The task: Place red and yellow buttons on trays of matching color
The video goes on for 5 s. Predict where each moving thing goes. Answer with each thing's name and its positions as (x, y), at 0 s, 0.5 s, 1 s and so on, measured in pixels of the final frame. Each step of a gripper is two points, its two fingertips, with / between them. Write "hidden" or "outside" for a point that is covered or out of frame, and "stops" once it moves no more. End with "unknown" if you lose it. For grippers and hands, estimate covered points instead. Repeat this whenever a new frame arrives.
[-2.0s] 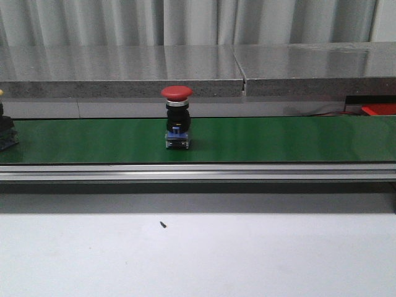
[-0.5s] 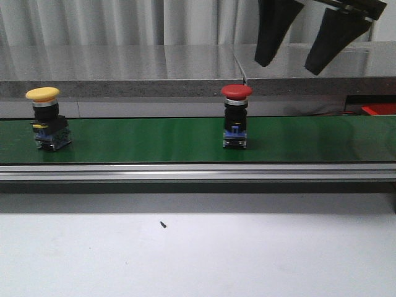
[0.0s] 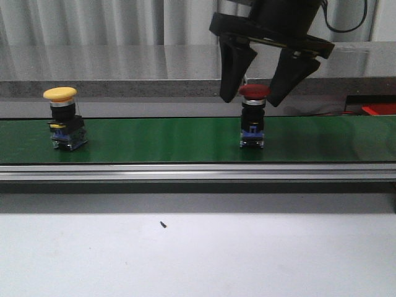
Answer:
red push button: (253, 116) (259, 110) (381, 48) hidden hidden hidden hidden hidden hidden hidden hidden
yellow push button: (66, 119) (82, 119) (100, 119) (118, 119) (137, 118) (155, 118) (171, 118) (188, 118) (206, 118) (225, 118) (242, 117)
robot's right gripper: (236, 94)/(273, 98) (244, 90)/(267, 93) (367, 28)/(391, 33) outside outside outside outside outside outside outside outside

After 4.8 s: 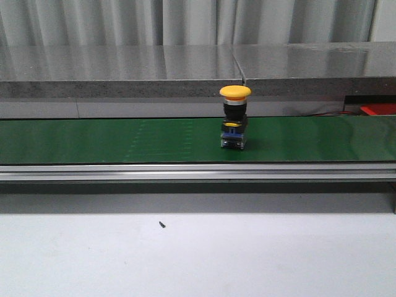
yellow push button: (235, 118) (252, 117) (271, 117) (282, 116) (293, 116) (307, 111) hidden hidden hidden hidden hidden
robot's right gripper: outside (334, 21)/(366, 25) (288, 43)/(323, 51) (282, 77)/(331, 82) (280, 114)/(316, 116) (292, 110)/(317, 111) outside outside stops

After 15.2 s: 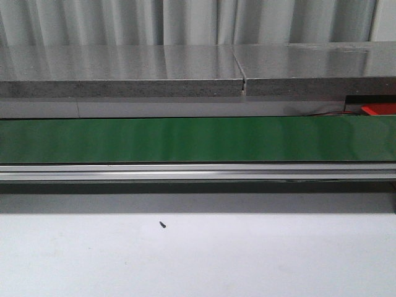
yellow push button: hidden (0, 123) (1, 120) (12, 119) (24, 118) (37, 118) (51, 118) (65, 118) (78, 118) (93, 118) (109, 118)

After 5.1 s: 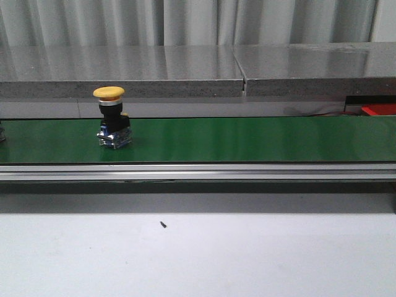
yellow push button: (113, 118) (127, 118) (142, 118) (159, 117) (177, 117) (193, 117) (210, 116) (235, 96) (324, 57) (389, 46) hidden
red push button: (0, 126) (2, 120) (11, 118) (26, 118) (42, 117) (59, 117) (76, 116) (92, 116) (109, 116) (127, 116) (138, 116)
robot's right gripper: outside outside outside (343, 10)/(382, 12) (258, 49)/(290, 47) (211, 97)/(240, 91) (201, 108)/(222, 104) (221, 90)/(241, 86) (311, 34)/(337, 33) outside outside

